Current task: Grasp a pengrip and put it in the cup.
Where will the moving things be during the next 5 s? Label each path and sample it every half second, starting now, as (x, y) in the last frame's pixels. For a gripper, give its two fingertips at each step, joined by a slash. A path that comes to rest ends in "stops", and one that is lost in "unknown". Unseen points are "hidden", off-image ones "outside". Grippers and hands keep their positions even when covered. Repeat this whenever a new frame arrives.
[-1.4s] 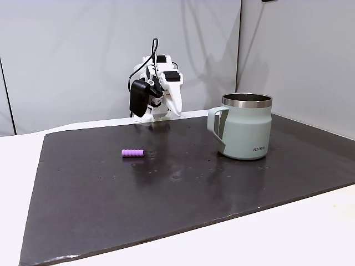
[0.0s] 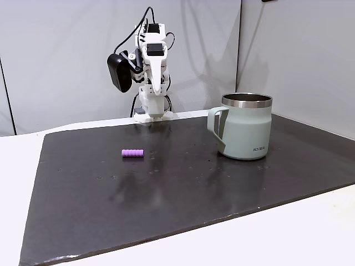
purple ribbed pen grip: (133, 153) (133, 153) (133, 153) (133, 153) (133, 152) (133, 151) (135, 139) (156, 107) (186, 84) (216, 74) (246, 64)
white robot gripper: (157, 94)/(157, 93) (146, 98)/(147, 99) (131, 114)/(134, 114) (125, 131)/(129, 129) (127, 143)/(130, 139) (130, 154)/(132, 150) (132, 143)/(134, 139) (153, 110)/(154, 107) (184, 87)/(183, 85) (215, 77)/(212, 76) (247, 66)/(241, 67)

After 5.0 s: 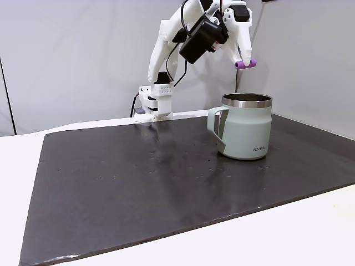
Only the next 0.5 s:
white robot gripper: (247, 66)/(241, 67) (262, 53)/(244, 67)

